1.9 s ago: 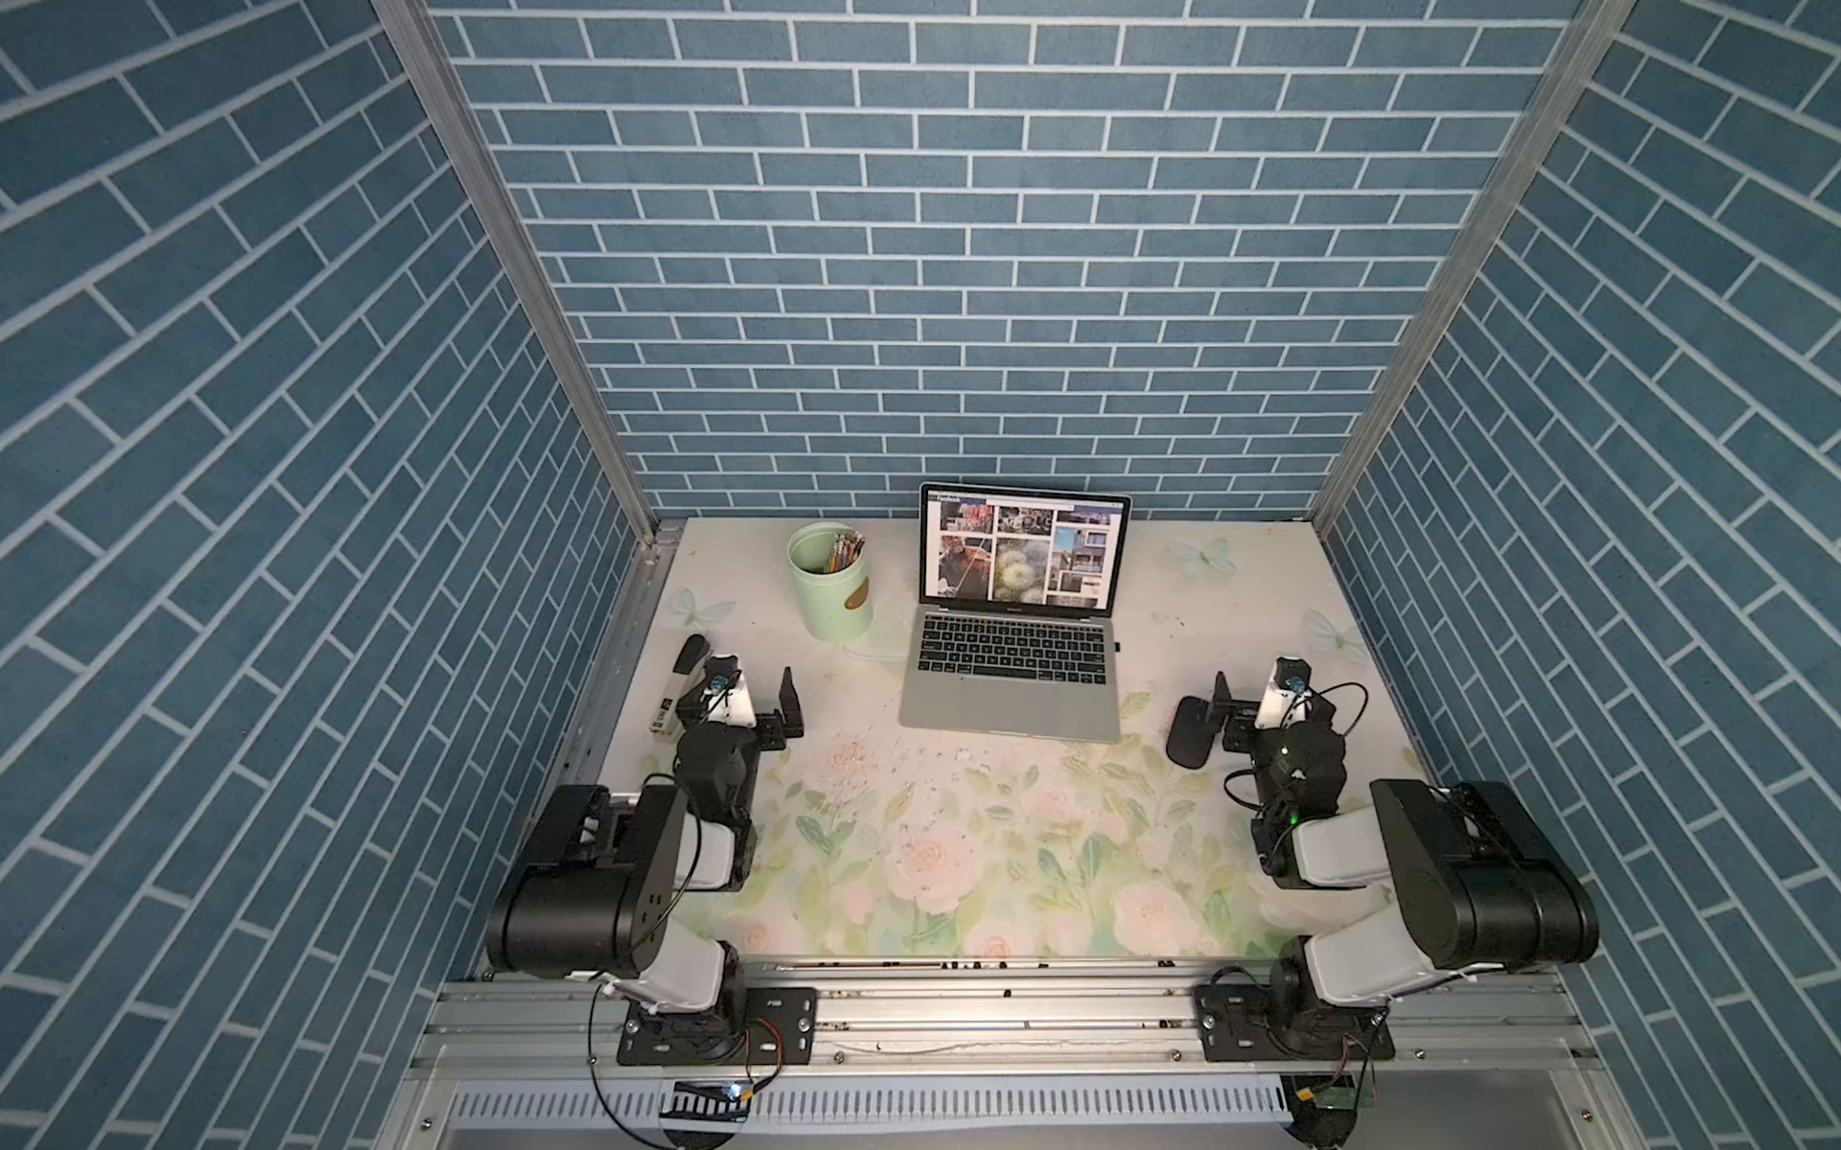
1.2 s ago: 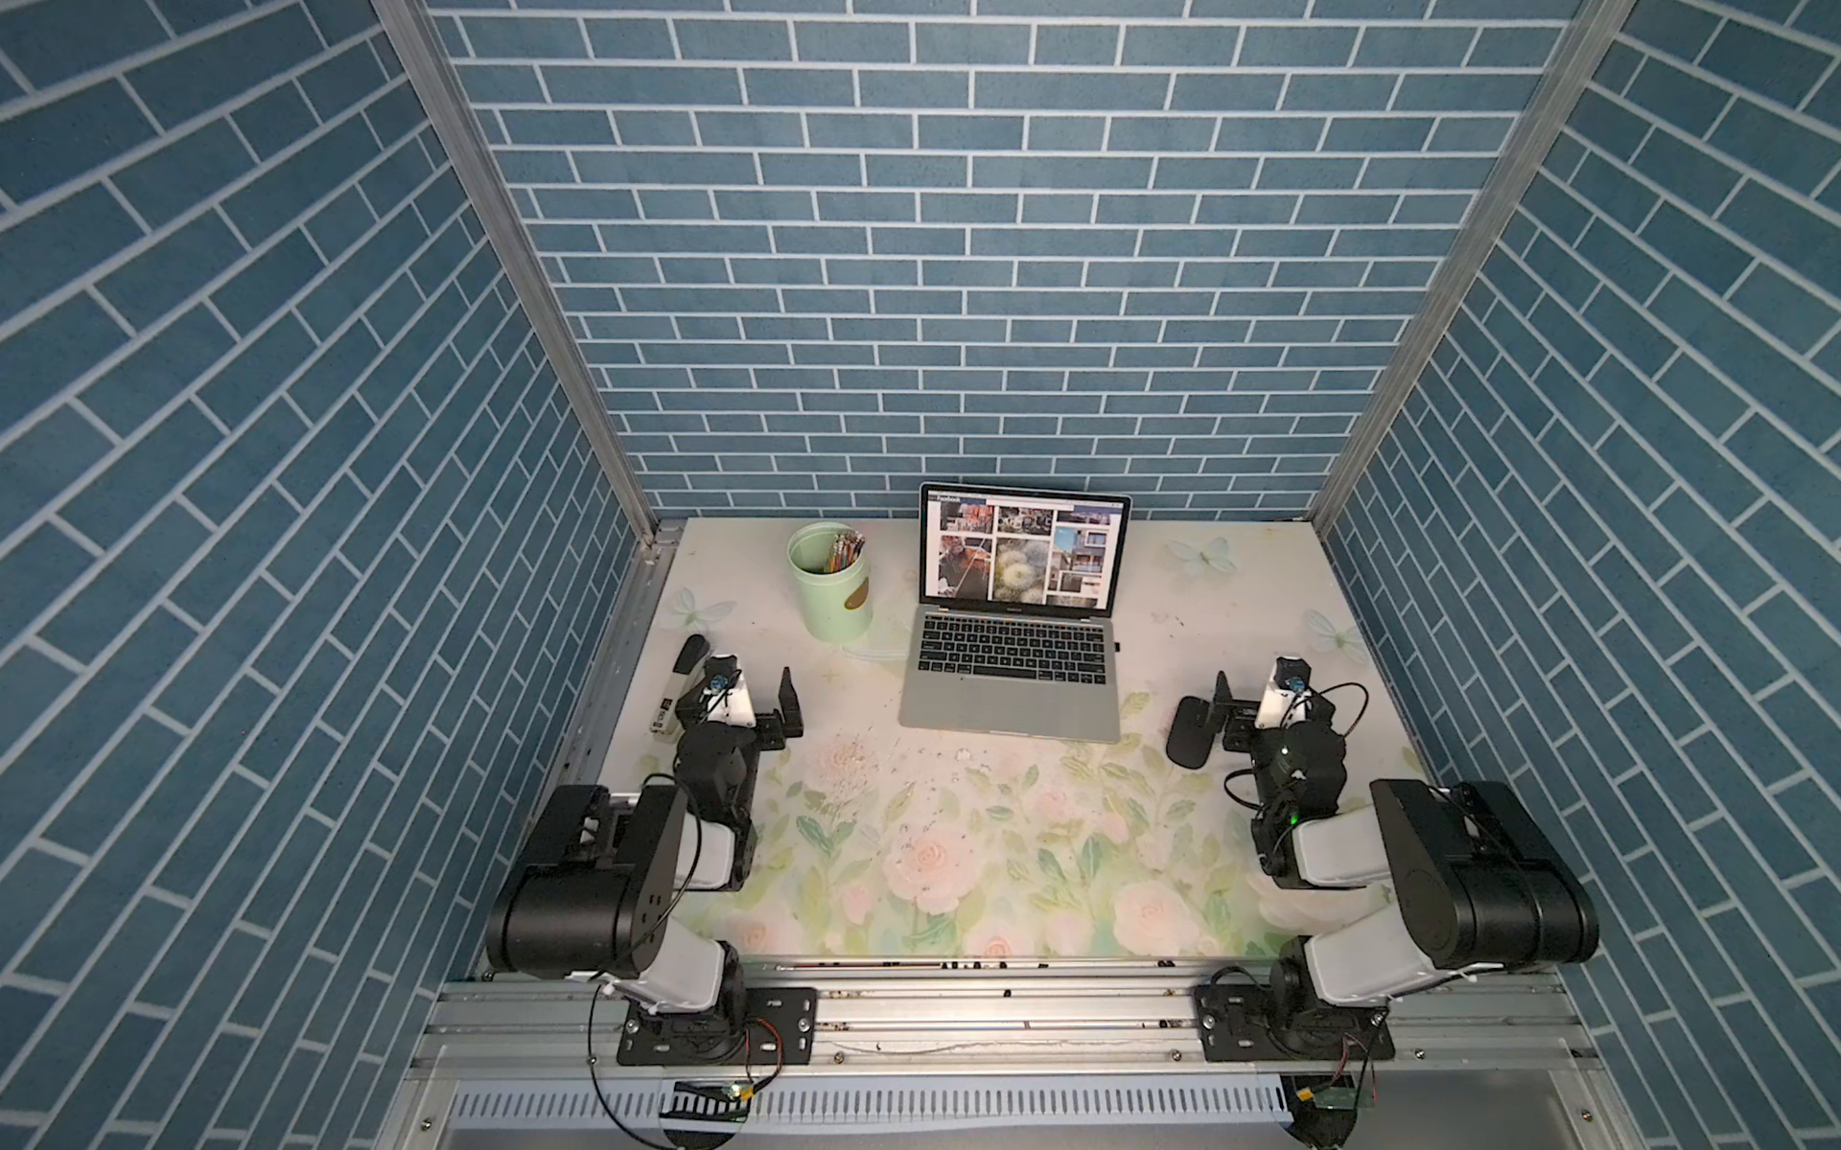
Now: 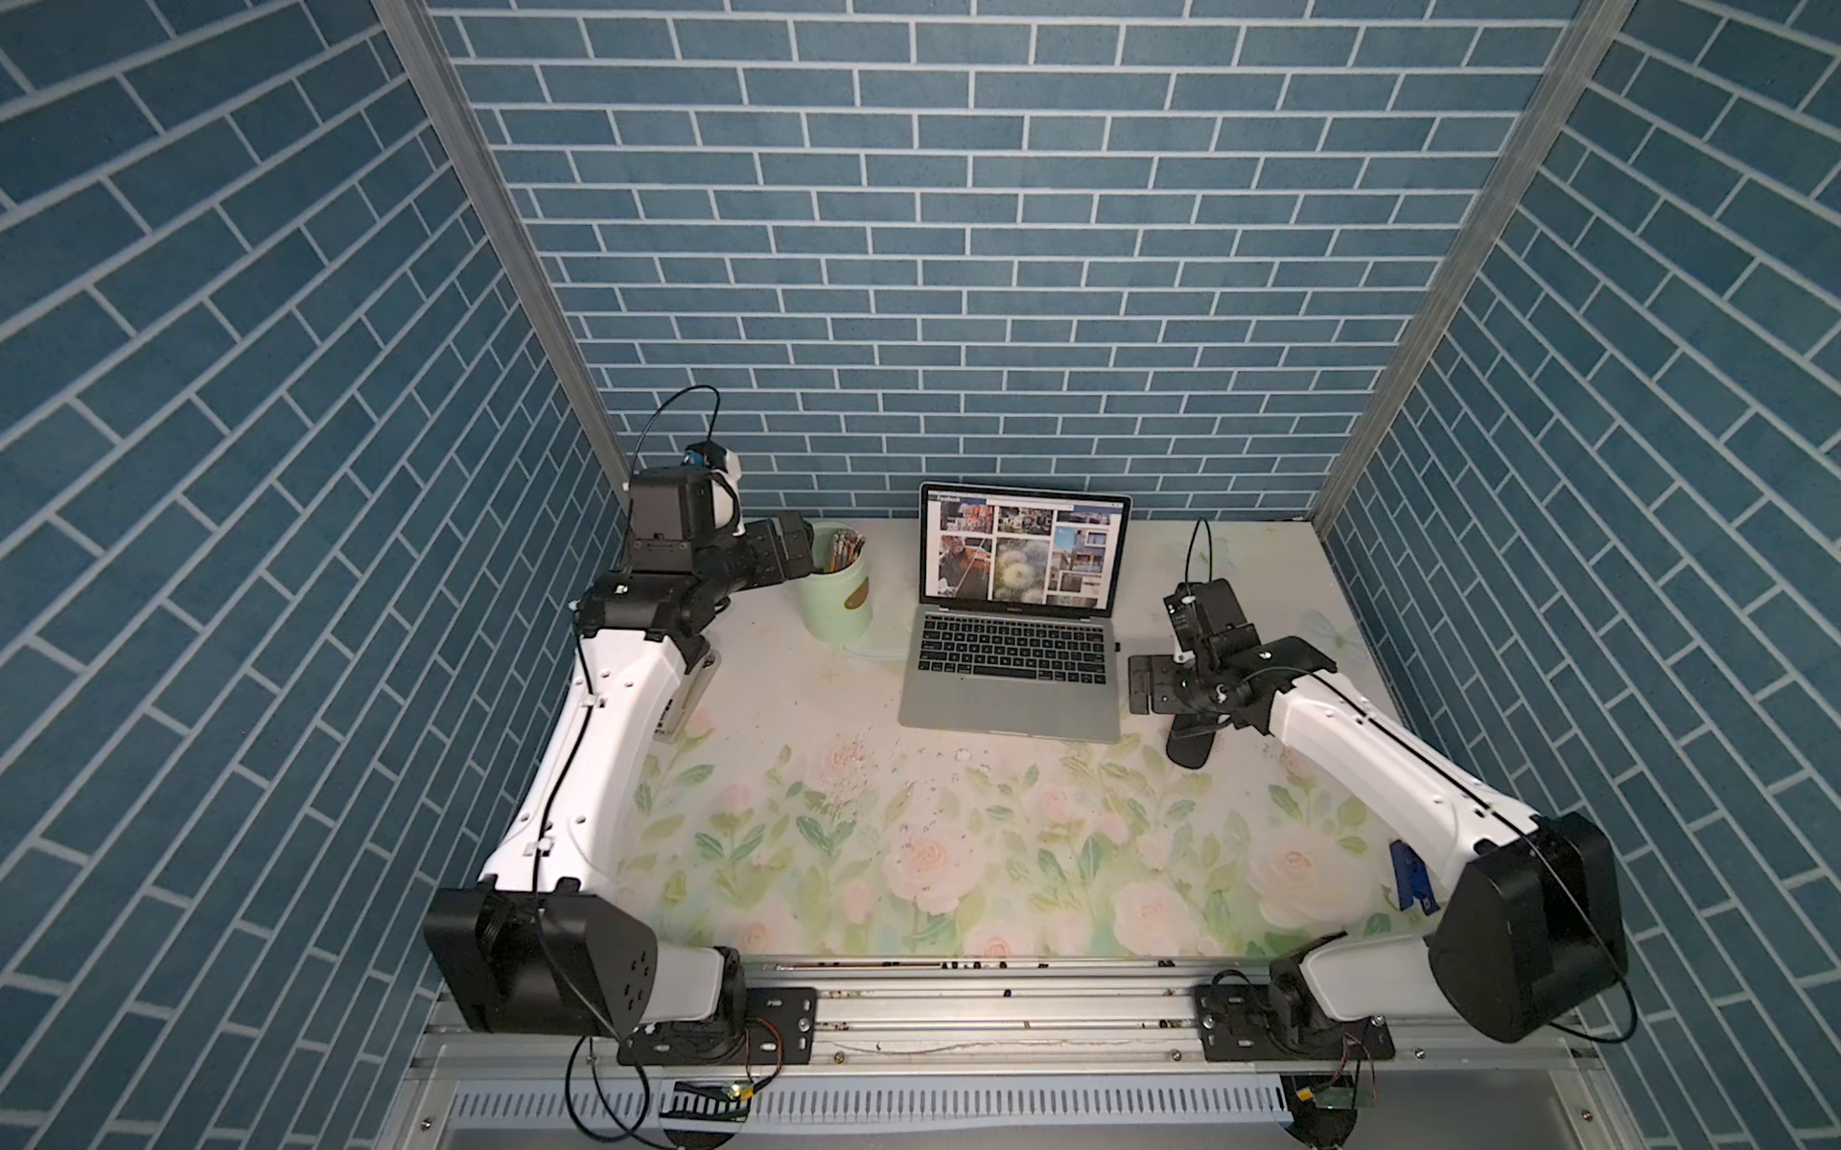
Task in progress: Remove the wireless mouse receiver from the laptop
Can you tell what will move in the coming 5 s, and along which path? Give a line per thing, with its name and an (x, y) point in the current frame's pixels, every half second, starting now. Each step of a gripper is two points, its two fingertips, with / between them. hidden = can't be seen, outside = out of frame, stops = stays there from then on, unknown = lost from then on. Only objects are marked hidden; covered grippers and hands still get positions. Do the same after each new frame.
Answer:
black wireless mouse: (1191, 730) (1191, 730) (1191, 730) (1191, 730) (1191, 730) (1193, 732) (1149, 716) (1074, 660) (1029, 615) stops
left gripper: (808, 538)/(811, 566) (798, 562)/(805, 595) (796, 581)/(802, 617) (803, 590)/(809, 628) (813, 597)/(819, 634) (819, 604)/(824, 642) (875, 584)/(879, 623) (959, 565)/(961, 608) (1010, 565)/(1009, 609) (1022, 585)/(1019, 622) (1025, 592)/(1020, 626)
right gripper: (1136, 704)/(1214, 707) (1151, 731)/(1237, 748) (1153, 738)/(1242, 763) (1154, 735)/(1236, 759) (1160, 733)/(1230, 756) (1166, 735)/(1227, 754) (1123, 715)/(1175, 731) (1054, 666)/(1096, 668) (1015, 630)/(1050, 620) stops

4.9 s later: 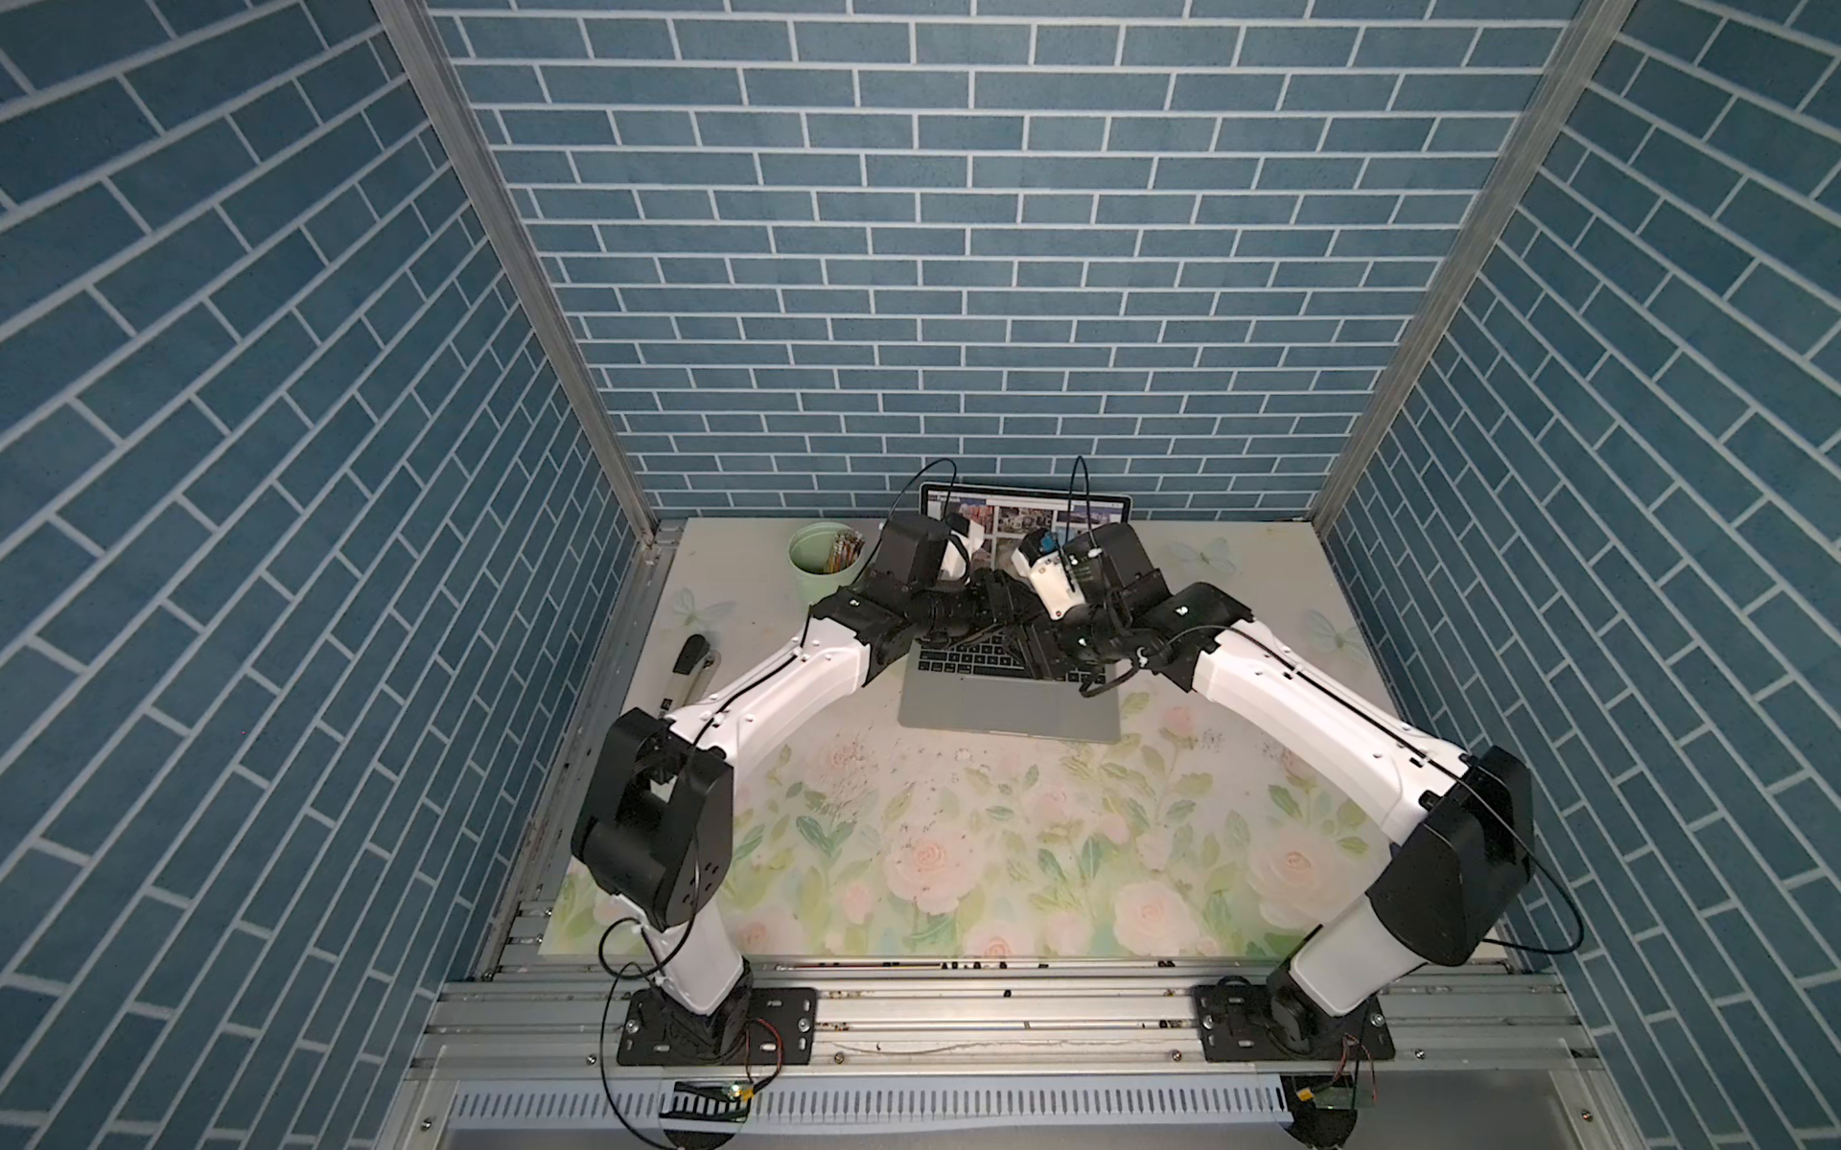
black wireless mouse: (1027, 612) (1011, 622) (996, 632) (990, 627) (995, 618) (995, 618) (995, 625) (1005, 645) (993, 762) (1012, 845) (998, 837)
left gripper: (1027, 589)/(1024, 624) (1019, 603)/(1002, 636) (1011, 616)/(980, 648) (1010, 601)/(969, 635) (1015, 598)/(975, 630) (1011, 596)/(973, 627) (1010, 602)/(972, 634) (1030, 601)/(961, 658) (1010, 580)/(921, 627) (964, 601)/(866, 624) (912, 558)/(920, 598)
right gripper: (1015, 630)/(1050, 618) (1004, 653)/(1040, 634) (993, 676)/(1030, 649) (990, 690)/(1027, 655) (992, 678)/(1030, 644) (992, 674)/(1025, 644) (992, 675)/(1024, 649) (1002, 687)/(1033, 664) (1004, 789)/(1017, 759) (1030, 862)/(1033, 822) (1018, 857)/(1024, 817)

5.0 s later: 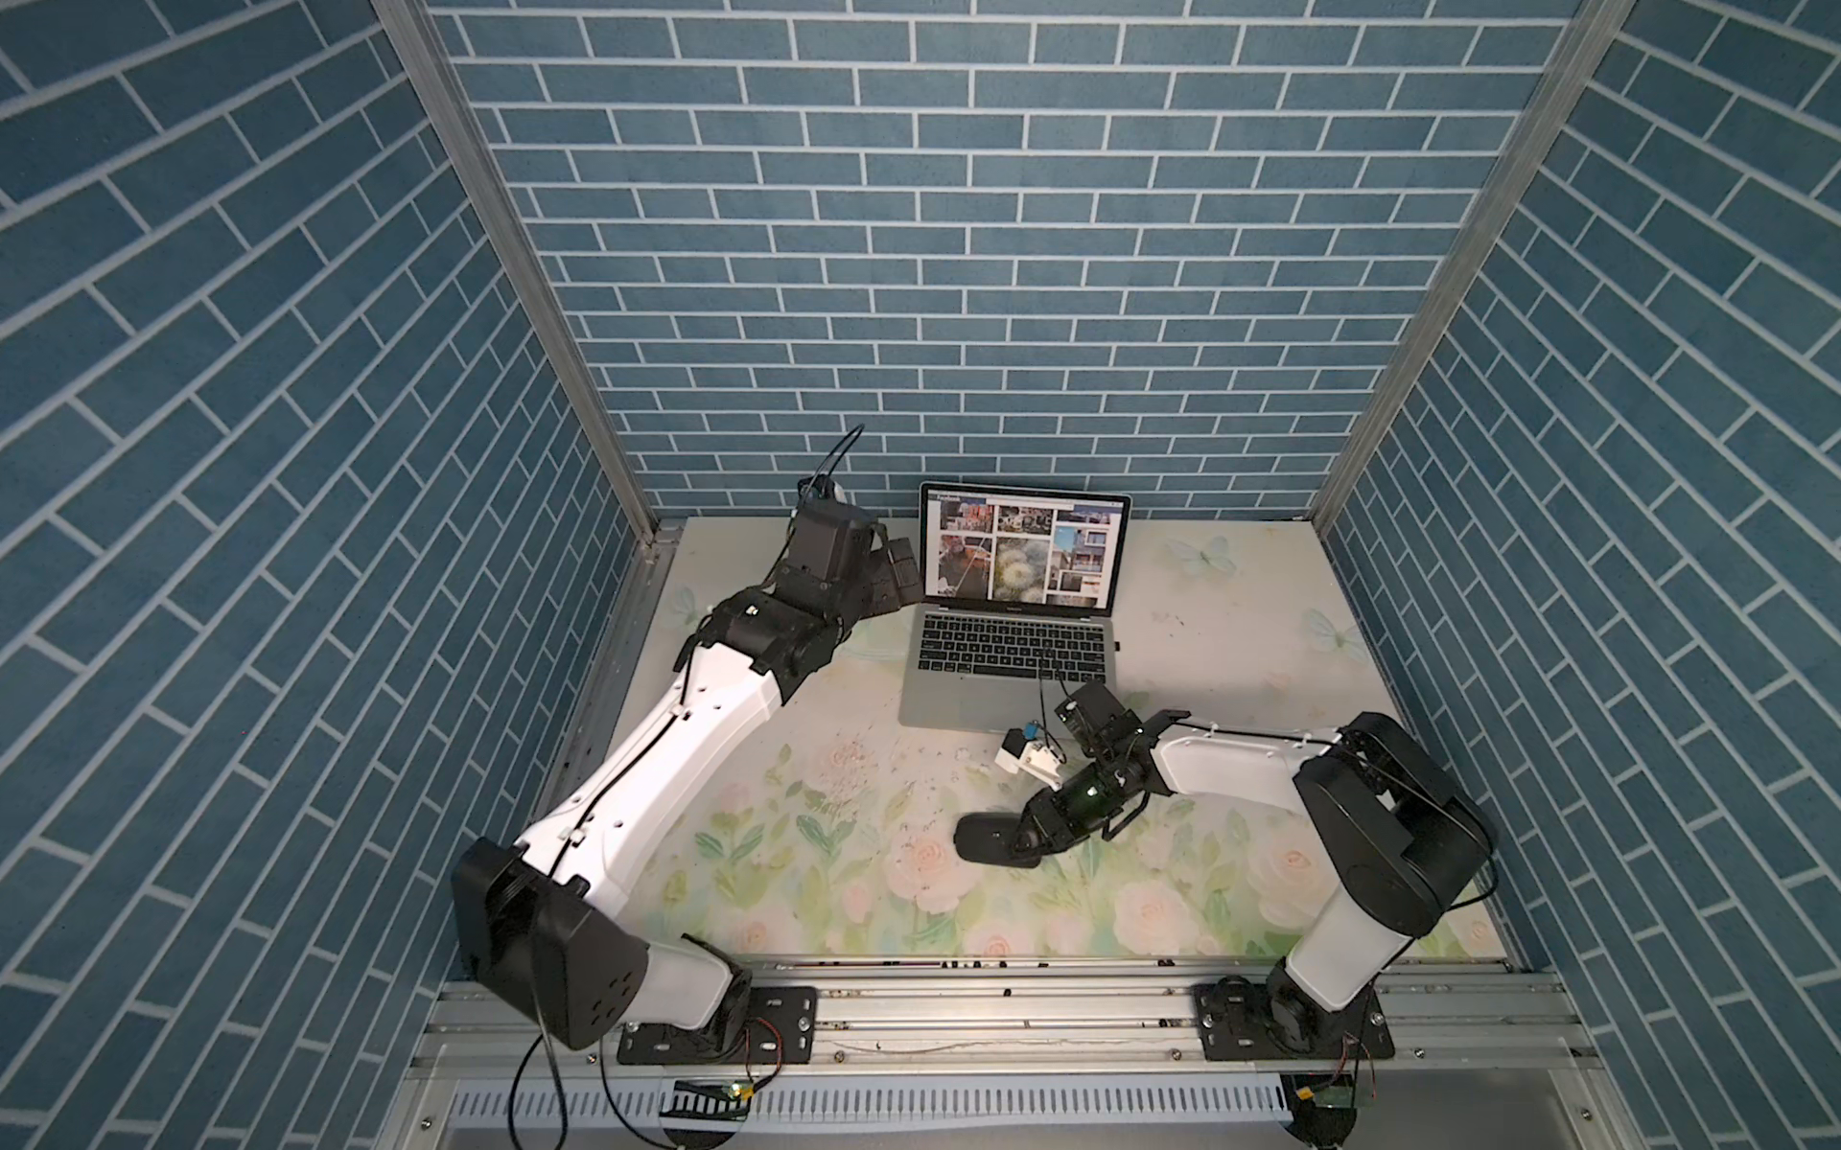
left gripper: (912, 558)/(920, 598) (897, 581)/(909, 630) (913, 570)/(920, 619) (932, 572)/(938, 618) (933, 637)/(926, 673) (940, 672)/(881, 691) (944, 694)/(856, 699) stops
right gripper: (1018, 857)/(1024, 816) (1007, 851)/(1021, 799) (1054, 739)/(1071, 702) (1113, 678)/(1116, 644) (1144, 668)/(1146, 636) (1137, 673)/(1138, 639) (1132, 676)/(1132, 641) (1129, 674)/(1129, 641) stops

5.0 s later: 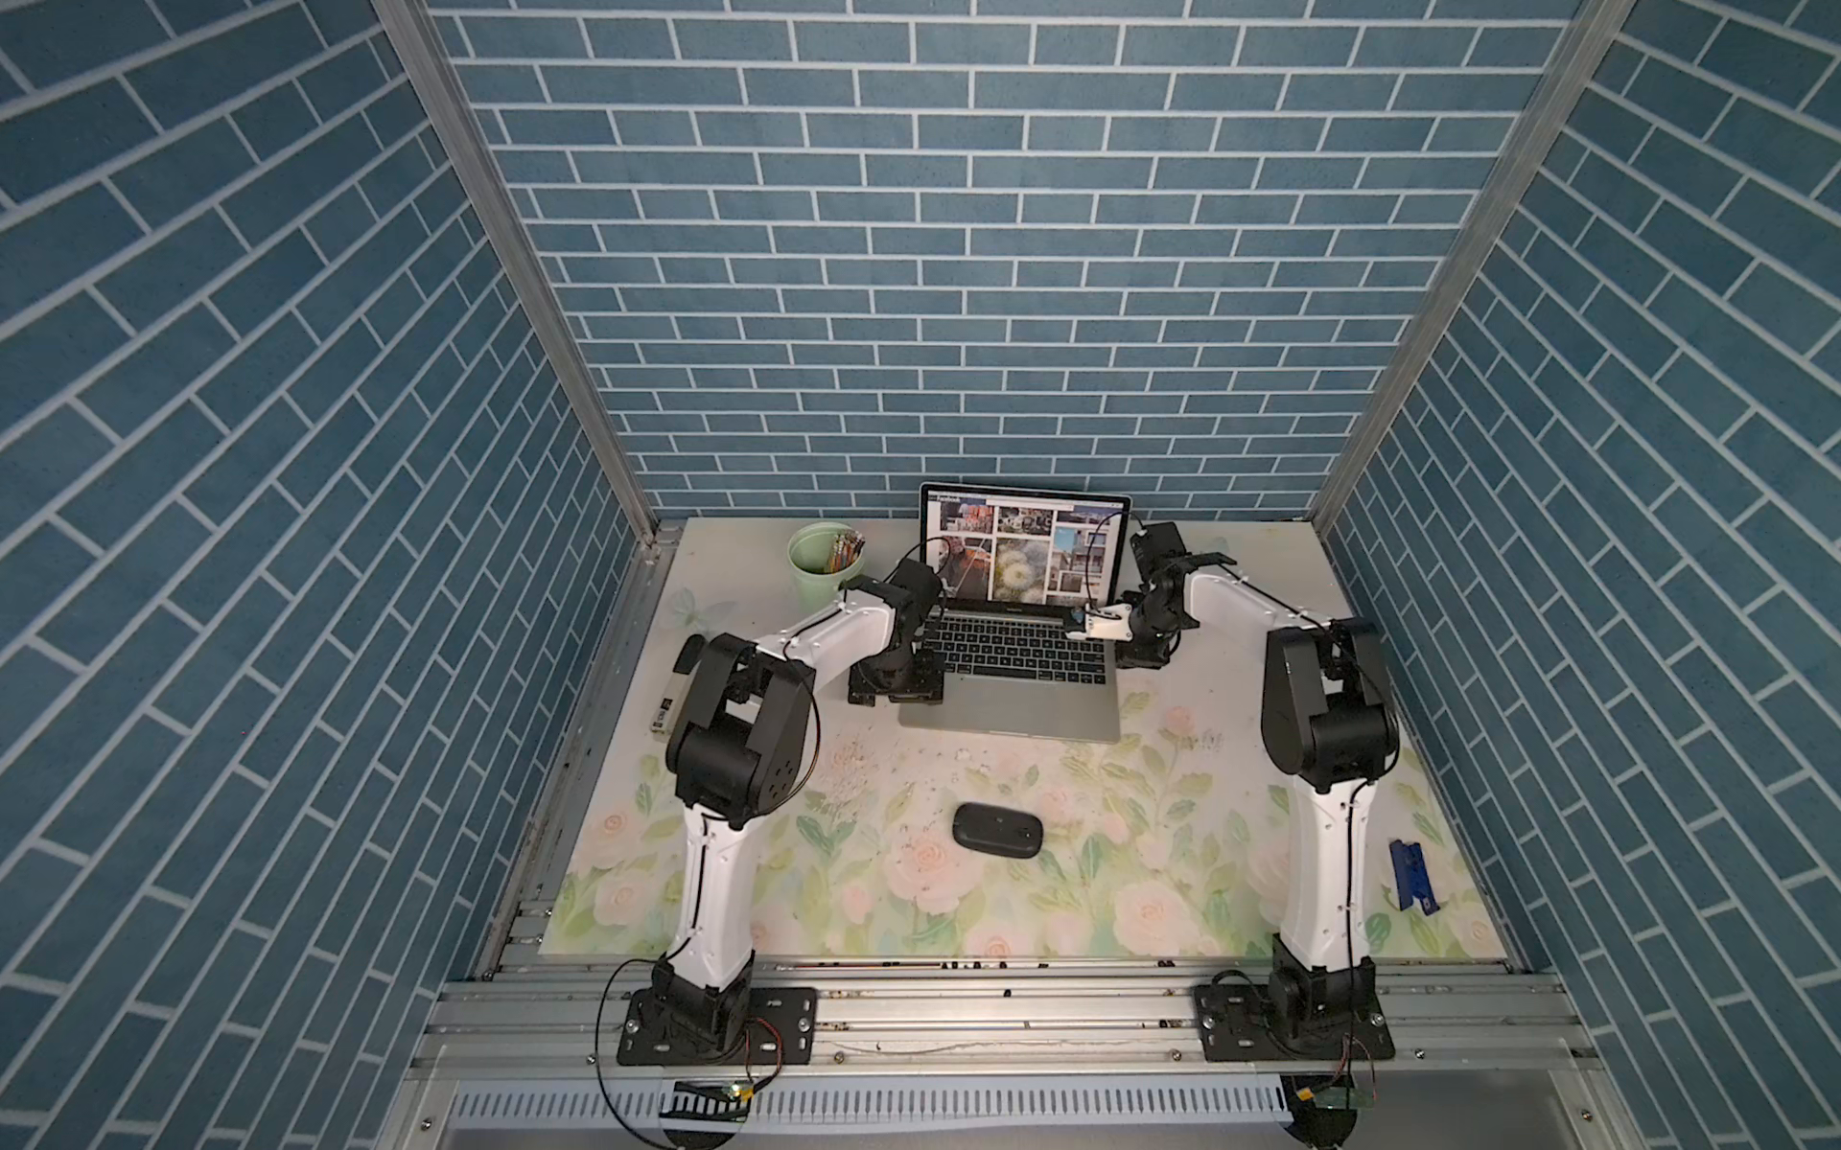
left gripper: (941, 696)/(854, 699) (938, 704)/(851, 707) (938, 707)/(851, 710) (938, 707)/(851, 710) (938, 707)/(851, 710) (938, 707)/(851, 710) (941, 684)/(853, 687) (946, 644)/(854, 650) (932, 609)/(929, 644) (911, 673)/(913, 712) (905, 699)/(908, 739)
right gripper: (1122, 664)/(1122, 638) (1119, 661)/(1119, 638) (1119, 661)/(1119, 638) (1119, 655)/(1119, 640) (1119, 653)/(1119, 641) (1122, 654)/(1122, 643) (1134, 659)/(1134, 647) (1151, 664)/(1151, 653) (1116, 710)/(1116, 699) (1054, 800)/(1056, 789) (1025, 842)/(1028, 830)

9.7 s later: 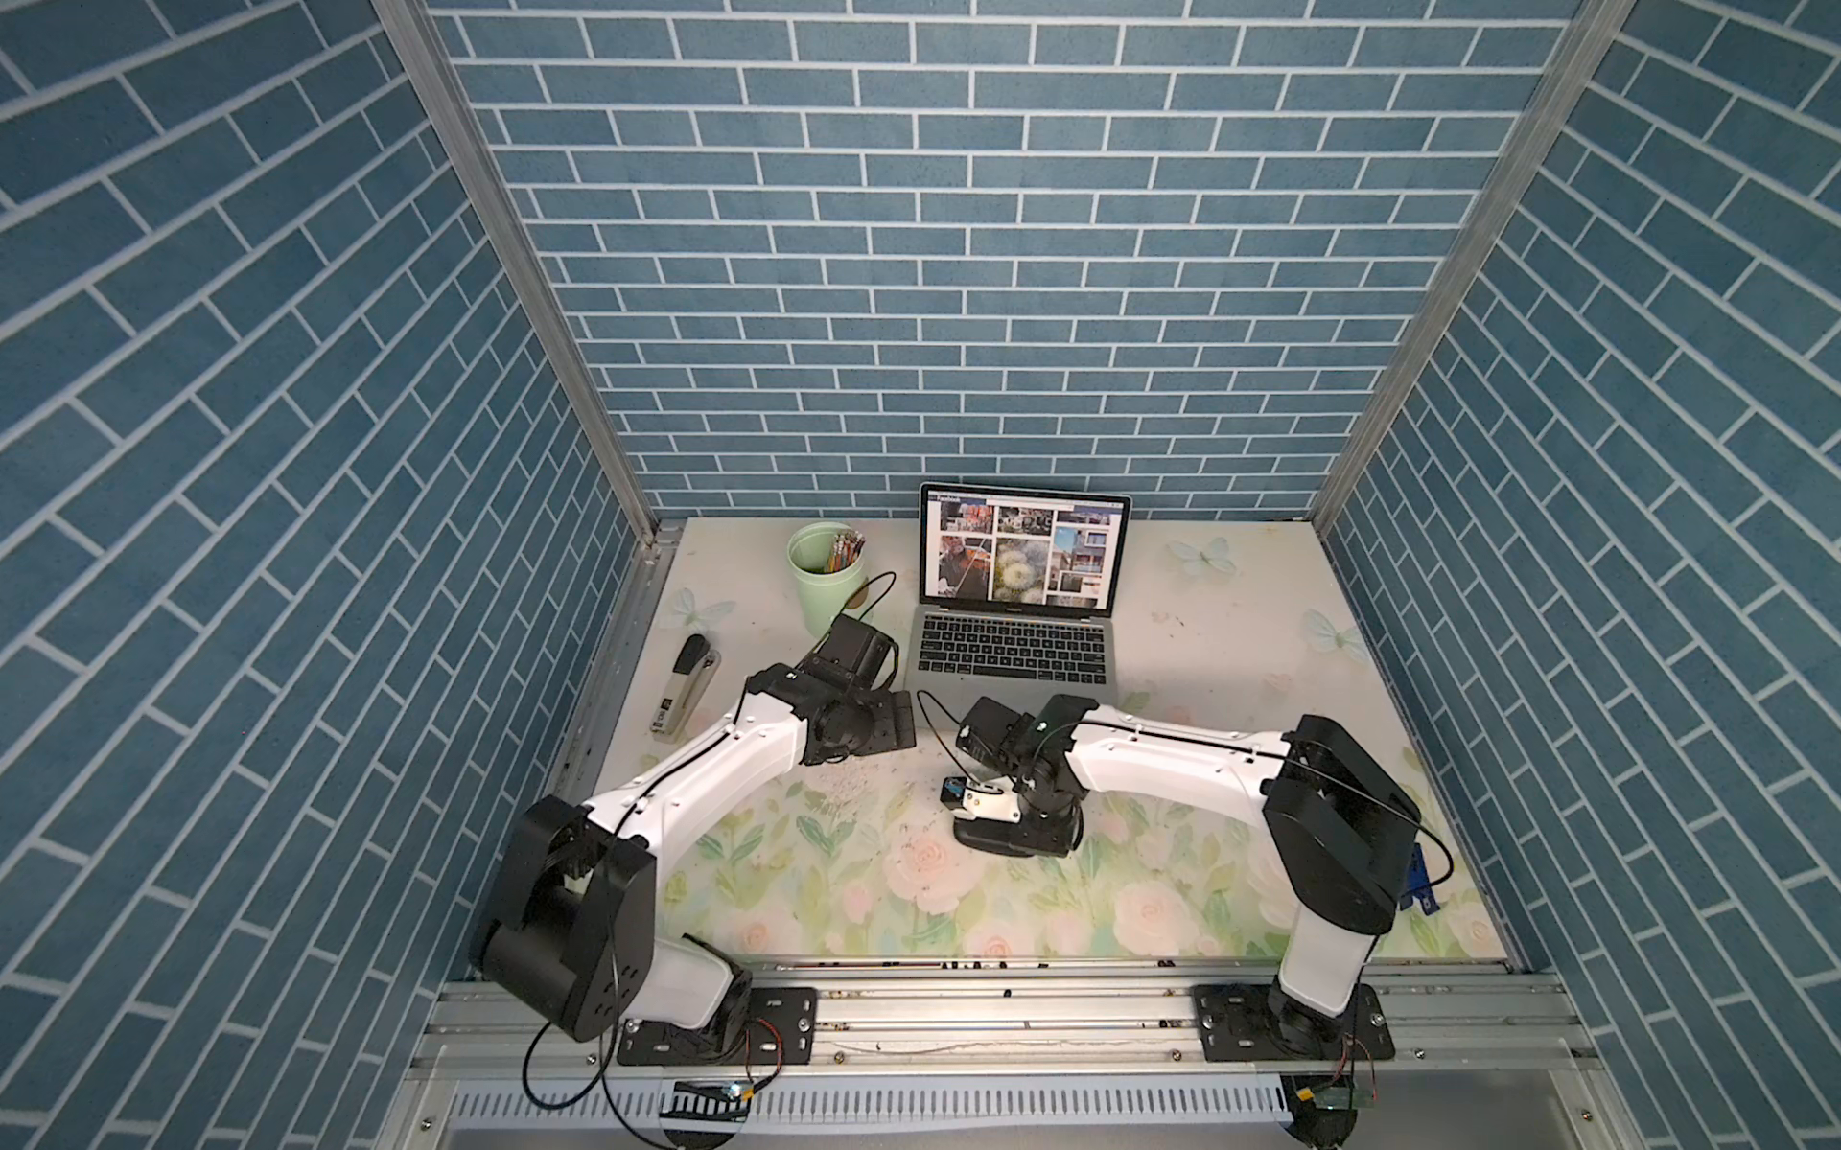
left gripper: (909, 707)/(915, 747) (913, 701)/(918, 741) (918, 694)/(921, 734) (936, 653)/(938, 694) (968, 614)/(959, 658) (958, 684)/(942, 728) (935, 792)/(930, 832) (944, 804)/(938, 843) (953, 815)/(947, 853) stops
right gripper: (1024, 842)/(1027, 825) (1020, 834)/(1024, 816) (1015, 825)/(1020, 807) (1022, 801)/(1028, 783) (1055, 774)/(1059, 756) (1079, 725)/(1075, 705) (1083, 733)/(1078, 714) (1078, 761)/(1076, 746) (1073, 788)/(1074, 777) (1068, 809)/(1071, 801) (1062, 820)/(1065, 811)

